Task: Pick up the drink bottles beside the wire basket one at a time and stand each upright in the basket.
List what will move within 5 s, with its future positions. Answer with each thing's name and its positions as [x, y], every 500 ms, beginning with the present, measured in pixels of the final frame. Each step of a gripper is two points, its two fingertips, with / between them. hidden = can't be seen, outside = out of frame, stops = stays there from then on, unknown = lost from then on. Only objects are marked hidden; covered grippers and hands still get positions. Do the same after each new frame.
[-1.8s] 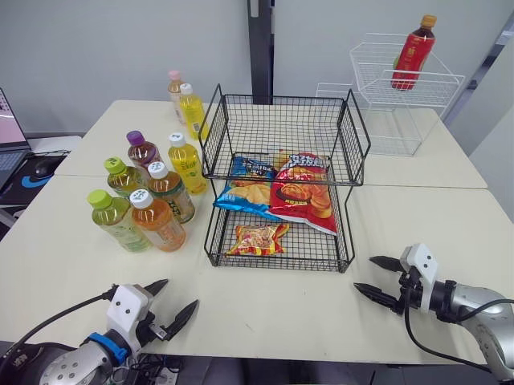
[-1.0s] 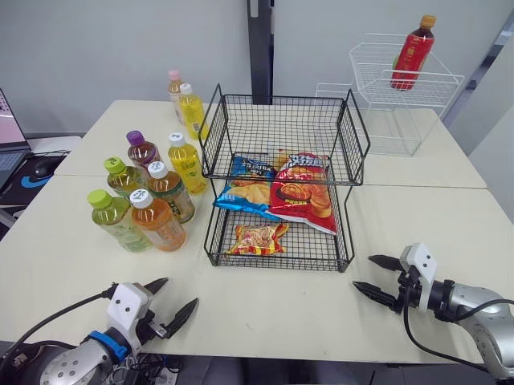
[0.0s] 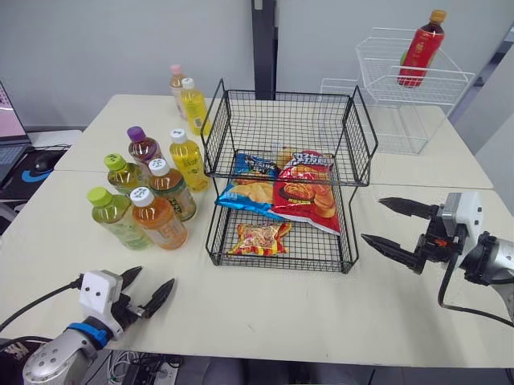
pale green bottle with green cap: [121, 222] [121, 222] [121, 222] [121, 222] [121, 222] [121, 222] [121, 222] [121, 222] [77, 222] [53, 97] [219, 52]
left gripper: [142, 266]/[174, 278] [141, 268]/[174, 279] [105, 280]/[147, 282] [27, 242]/[84, 239] [37, 209]/[91, 208] [66, 196]/[112, 199] [91, 185]/[127, 191] [100, 184]/[120, 187] [53, 181]/[73, 184] outside [261, 0]/[271, 0]
right gripper: [378, 201]/[361, 234] [314, 178]/[307, 238] [292, 182]/[292, 243] [288, 180]/[289, 241] [286, 176]/[288, 237] [283, 172]/[284, 233] [281, 170]/[280, 231] [282, 172]/[280, 233] [280, 174]/[278, 236] [292, 154]/[276, 208] [339, 132]/[301, 172]

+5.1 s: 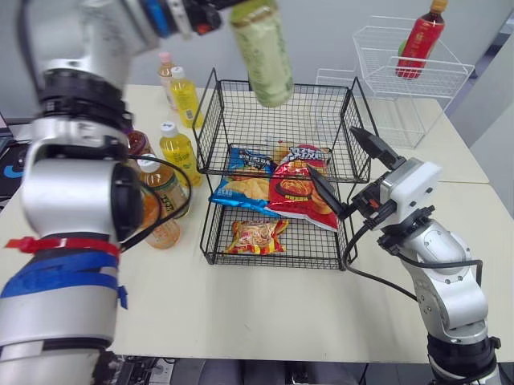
pale green bottle with green cap: [262, 47] [320, 90] stops
green tea bottle with marked green cap: hidden [128, 185] [128, 185] hidden [128, 185] [128, 185] [128, 185] [128, 185] [119, 173] [78, 109] [124, 25]
left gripper: [261, 0]/[271, 0] [331, 33]/[349, 50] [329, 28]/[357, 50] [257, 21]/[286, 40] [76, 63]/[124, 78] [0, 258]/[26, 259] [0, 198]/[34, 197] [81, 146]/[115, 151] [96, 132]/[119, 139] [53, 55]/[74, 63] outside
right gripper: [350, 128]/[307, 164] [369, 140]/[320, 171] [367, 138]/[319, 168] [340, 134]/[299, 172] [278, 147]/[262, 199] [254, 170]/[255, 219] [260, 164]/[256, 212] [277, 155]/[262, 202] [283, 155]/[266, 201] [292, 146]/[272, 190] [311, 130]/[281, 170]

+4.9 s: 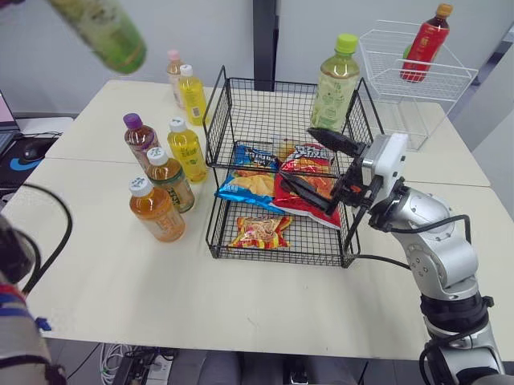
green tea bottle with marked green cap: [96, 22] [236, 38] [264, 67] [282, 86] stops
left gripper: outside [229, 0]/[241, 0] [266, 18]/[281, 28] [278, 27]/[300, 46] [203, 27]/[234, 47] [101, 51]/[138, 65] [74, 101]/[113, 110] [47, 150]/[89, 156] [58, 154]/[98, 159] [100, 122]/[136, 129] [117, 117]/[142, 123]
right gripper: [307, 130]/[279, 172] [328, 128]/[291, 164] [335, 129]/[296, 162] [339, 129]/[299, 162] [322, 132]/[288, 169] [294, 134]/[268, 180] [281, 135]/[260, 182] [269, 137]/[252, 185] [264, 133]/[248, 182] [269, 126]/[249, 176] [271, 124]/[249, 174]

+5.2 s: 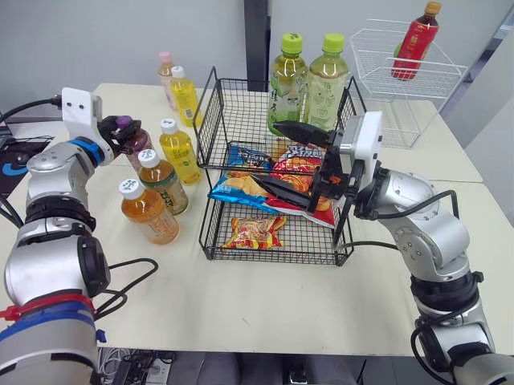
dark red bottle with purple cap: [140, 150] [164, 103] [188, 55] [213, 8] [227, 51] [239, 77] [245, 81] stops
left gripper: [122, 116]/[141, 121] outside outside outside outside [230, 17]/[251, 35] [200, 22]/[231, 43] [132, 77]/[166, 93] [55, 212]/[97, 219] [55, 235]/[100, 241] [106, 183]/[149, 192]
right gripper: [272, 124]/[250, 174] [280, 118]/[253, 166] [288, 112]/[256, 157] [296, 106]/[259, 149] [300, 102]/[263, 146] [303, 100]/[265, 144] [298, 108]/[264, 153] [281, 127]/[260, 175] [255, 147]/[256, 201] [249, 153]/[255, 209] [256, 149]/[255, 205]

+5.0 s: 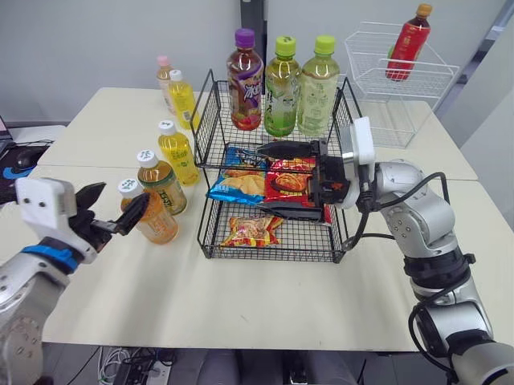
orange bottle with white cap: [153, 218] [152, 217] [146, 217] [148, 190] [163, 114] [229, 87] [304, 111] [333, 112] [327, 109] stops
left gripper: [106, 183]/[149, 192] [127, 175]/[160, 185] [136, 176]/[156, 184] [134, 142]/[153, 147] [143, 53]/[163, 55] [243, 0]/[258, 14] [336, 55]/[343, 75] [368, 56]/[377, 78] [350, 14]/[367, 54] [219, 30]/[252, 59] [87, 152]/[132, 165]
right gripper: [256, 149]/[255, 205] [260, 146]/[254, 201] [262, 144]/[255, 199] [271, 139]/[258, 192] [294, 127]/[270, 177] [327, 123]/[291, 167] [347, 138]/[305, 174] [353, 142]/[311, 177] [347, 140]/[306, 178] [312, 143]/[283, 190] [266, 151]/[254, 205]

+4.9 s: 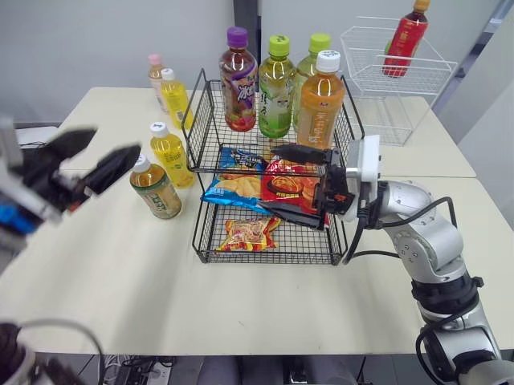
amber tea bottle with dark green label: [162, 185] [162, 185] [162, 185] [161, 185] [153, 181] [145, 178] [120, 143] [155, 58] [246, 82] [277, 107] [282, 106]
left gripper: [96, 130]/[141, 146] [48, 239]/[96, 239] [87, 193]/[132, 197] [118, 154]/[159, 161] [119, 147]/[152, 153] [120, 139]/[146, 145] [99, 91]/[120, 98] [140, 3]/[161, 7] [253, 32]/[267, 41] [246, 75]/[265, 90] [172, 112]/[205, 125]
right gripper: [270, 149]/[257, 203] [249, 159]/[243, 212] [255, 154]/[246, 206] [261, 149]/[249, 201] [265, 146]/[251, 197] [268, 144]/[253, 194] [272, 139]/[255, 189] [291, 124]/[264, 172] [317, 118]/[280, 163] [312, 124]/[279, 169] [290, 132]/[266, 180]

